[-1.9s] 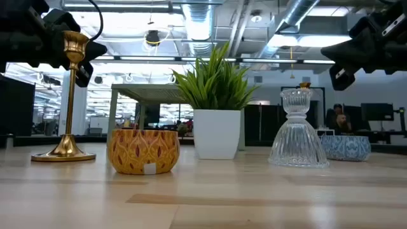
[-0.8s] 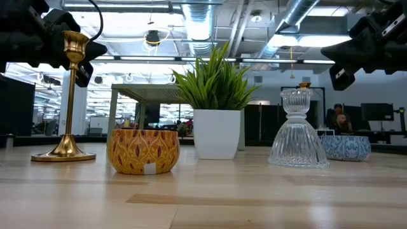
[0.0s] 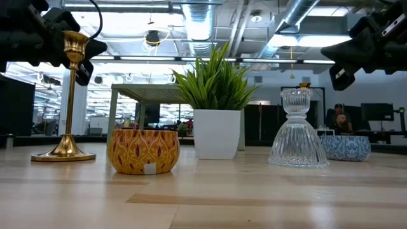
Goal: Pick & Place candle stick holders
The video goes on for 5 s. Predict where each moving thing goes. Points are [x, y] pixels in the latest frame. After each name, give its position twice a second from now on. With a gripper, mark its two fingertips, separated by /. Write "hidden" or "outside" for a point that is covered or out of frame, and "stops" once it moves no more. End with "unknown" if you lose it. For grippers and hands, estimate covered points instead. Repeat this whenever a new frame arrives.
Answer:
robot's left gripper: [107, 51]/[106, 50] [110, 34]/[110, 33] [110, 10]/[110, 9] outside outside outside outside [115, 14]/outside [74, 27]/outside [52, 59]/[32, 34] [74, 94]/[60, 76]
robot's right gripper: [322, 51]/[322, 51] [322, 51]/[322, 51] [323, 49]/[323, 49] [323, 29]/[323, 29] [321, 21]/[321, 21] outside outside outside/[326, 4] stops

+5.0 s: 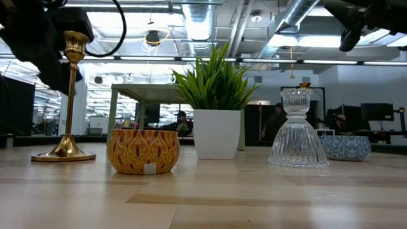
brass candlestick holder: [69, 99] [69, 99] [70, 99] [71, 99] [106, 47] [157, 10] [164, 27] [159, 50] [156, 62] [154, 67] [153, 68]
robot's left gripper: [74, 94]/[60, 76] [69, 103]/[49, 84] [81, 119]/[64, 103] [75, 110]/[74, 109] [112, 49]/[112, 47] outside [165, 38]/[165, 37] [159, 58]/[160, 58] [159, 75]/[160, 75] [153, 80]/[154, 80] [155, 80]/[155, 80]
robot's right gripper: outside/[325, 4] outside/[324, 6] outside/[324, 7] outside/[324, 7] outside/[324, 7] outside/[323, 8] [327, 0]/[323, 9] [327, 0]/[323, 9] [325, 4]/[322, 13] stops

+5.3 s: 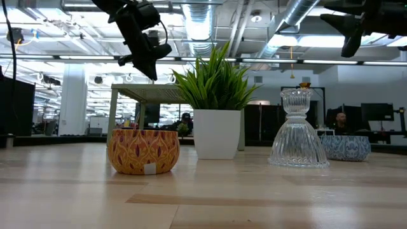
robot's left gripper: [154, 80]/[155, 80] [154, 82]/[154, 81] [154, 81]/[155, 81] [154, 81]/[156, 81] [154, 80]/[158, 80] [151, 74]/[161, 73] [146, 57]/[156, 53] [138, 29]/[145, 19] [124, 3]/outside outside outside
robot's right gripper: [324, 6]/[321, 14] [325, 6]/[321, 14] [325, 6]/[321, 14] [325, 5]/[321, 14] [325, 6]/[321, 14] [325, 5]/[321, 14] [325, 6]/[321, 14] [319, 8]/[317, 16] [306, 29]/[308, 31] [345, 57]/[345, 57] [339, 91]/[347, 92]

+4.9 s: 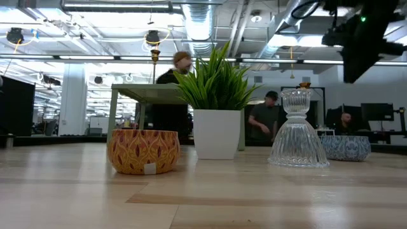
robot's right gripper: [343, 85]/[347, 86] [321, 114]/[337, 114] [307, 112]/[322, 111] [298, 108]/[311, 108] [297, 115]/[309, 117] [298, 116]/[310, 117] [295, 108]/[306, 108] [298, 118]/[300, 118] [298, 117]/[299, 117] [298, 122]/[301, 122] [289, 110]/[299, 110]

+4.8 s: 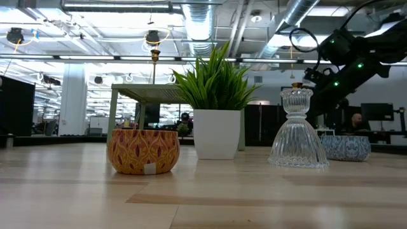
brass candlestick holder: [301, 117] [300, 117] [300, 117] [298, 100] [277, 78] [229, 65] [188, 57] [185, 61] [183, 55] [189, 55] [190, 59]
robot's right gripper: [293, 117]/[303, 117] [288, 109]/[298, 109] [289, 108]/[294, 108] [286, 116]/[286, 116] [282, 60]/[282, 60] [216, 42]/[216, 42] [182, 57]/[182, 57] [183, 62]/[183, 62] [180, 56]/[180, 56] [188, 49]/[188, 49] [188, 58]/[188, 58]

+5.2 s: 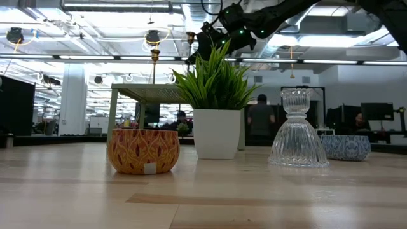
robot's right gripper: [186, 61]/[186, 61] [187, 61]/[187, 61] [188, 62]/[188, 62] [184, 66]/[184, 66] [182, 67]/[182, 67] [183, 70]/[184, 71] [183, 72]/[188, 74] [224, 45]/[226, 55] [338, 23]/[340, 36] outside outside

